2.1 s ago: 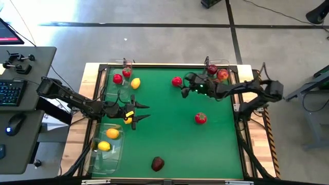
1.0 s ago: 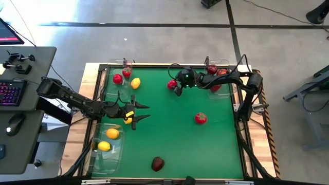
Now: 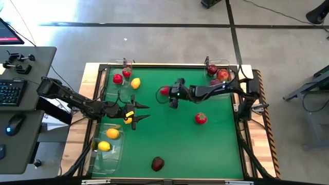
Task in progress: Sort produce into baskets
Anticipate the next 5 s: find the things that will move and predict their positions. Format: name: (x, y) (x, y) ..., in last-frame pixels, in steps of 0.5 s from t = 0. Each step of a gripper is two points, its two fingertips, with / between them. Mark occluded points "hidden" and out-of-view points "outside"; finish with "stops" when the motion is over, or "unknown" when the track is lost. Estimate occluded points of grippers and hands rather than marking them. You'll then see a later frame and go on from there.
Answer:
red tomato: (165, 90) (166, 91) (167, 91) (166, 92) (163, 94) (159, 99) (156, 109) (155, 114) (155, 114) (155, 114) (138, 99)
robot's left gripper: (150, 108)/(150, 115) (150, 108)/(150, 115) (150, 109)/(150, 115) (150, 109)/(150, 115) (150, 109)/(150, 115) (148, 106)/(149, 113) (149, 106)/(150, 116) (157, 110)/(158, 122) (156, 111)/(157, 122) (155, 111)/(156, 121) (138, 95)/(142, 104)
robot's right gripper: (167, 96)/(170, 88) (166, 92)/(170, 84) (170, 96)/(169, 87) (169, 96)/(168, 88) (167, 96)/(166, 89) (162, 103)/(162, 96) (158, 115)/(157, 107) (158, 118)/(157, 110) (158, 118)/(157, 110) (160, 117)/(159, 106) (166, 109)/(167, 102)

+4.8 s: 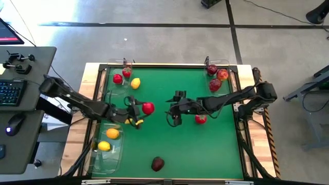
red tomato: (148, 108) (123, 86) (119, 75) (120, 77) (122, 79) (123, 81) (122, 83) (122, 85) stops
robot's left gripper: (148, 104)/(150, 114) (120, 84)/(126, 91) (114, 78)/(121, 83) (120, 79)/(126, 84) (119, 79)/(124, 85) (117, 78)/(122, 85) (118, 79)/(122, 86) (117, 79)/(122, 87) (121, 77)/(126, 86) (127, 93)/(131, 102) (124, 108)/(129, 116)
robot's right gripper: (165, 111)/(166, 101) (166, 109)/(166, 105) (167, 107)/(167, 107) stops

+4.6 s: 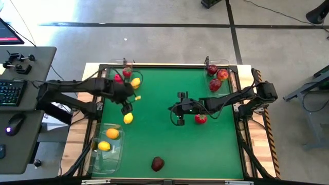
yellow lemon: (128, 118) (128, 118) (128, 118) (128, 118) (128, 118) (127, 119) (126, 120) (121, 129) (115, 137) (112, 144) (114, 144)
robot's left gripper: (127, 97)/(131, 106) (124, 111)/(129, 119) (131, 113)/(135, 121) (130, 111)/(135, 120) (126, 114)/(132, 122) (124, 116)/(129, 123) (127, 117)/(130, 124) (134, 123)/(133, 131) (116, 136)/(115, 145) (110, 139)/(110, 147) (112, 140)/(112, 148)

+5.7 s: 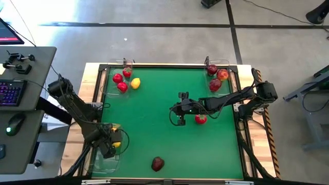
robot's left gripper: (113, 138)/(114, 147) (113, 139)/(113, 147) (112, 139)/(111, 149) (112, 140)/(111, 149) (110, 140)/(109, 150) (123, 126)/(122, 137) (130, 108)/(132, 118) (143, 107)/(144, 116) (156, 105)/(156, 106) (160, 105)/(160, 105) (160, 108)/(160, 108)
robot's right gripper: (170, 109)/(170, 109) (170, 109)/(170, 109) (170, 109)/(170, 109) (170, 109)/(170, 109) (170, 109)/(170, 109) (170, 109)/(170, 109) (175, 111)/(175, 111) (182, 117)/(182, 117) (187, 115)/(187, 115) (194, 119)/(195, 114) (201, 121)/(202, 116)

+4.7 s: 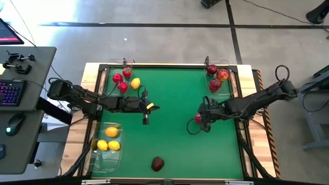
red tomato: (200, 118) (200, 118) (200, 115) (196, 126) (199, 136) (198, 135) (195, 128) hidden hidden hidden hidden
robot's right gripper: (199, 120)/(201, 114) (202, 121)/(202, 118) (201, 118)/(202, 116) (198, 120)/(198, 120) (196, 133)/(198, 126) (199, 140)/(200, 130) (199, 137)/(204, 128) (198, 132)/(201, 123) (196, 137)/(198, 127) (196, 133)/(200, 125) (196, 132)/(201, 125)

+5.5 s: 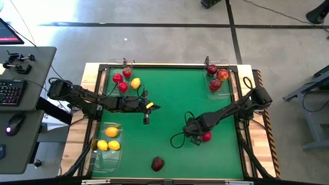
red tomato: (206, 136) (220, 147) hidden hidden hidden (212, 128) (213, 131) (214, 133) (217, 132) stops
robot's right gripper: (197, 135)/(200, 127) (197, 137)/(200, 128) (215, 157)/(219, 148) (217, 151)/(220, 141) (219, 142)/(222, 133) (214, 136)/(217, 127) (214, 136)/(215, 127) (218, 137)/(222, 128) (214, 138)/(217, 129) (214, 141)/(217, 131) (214, 142)/(217, 133)

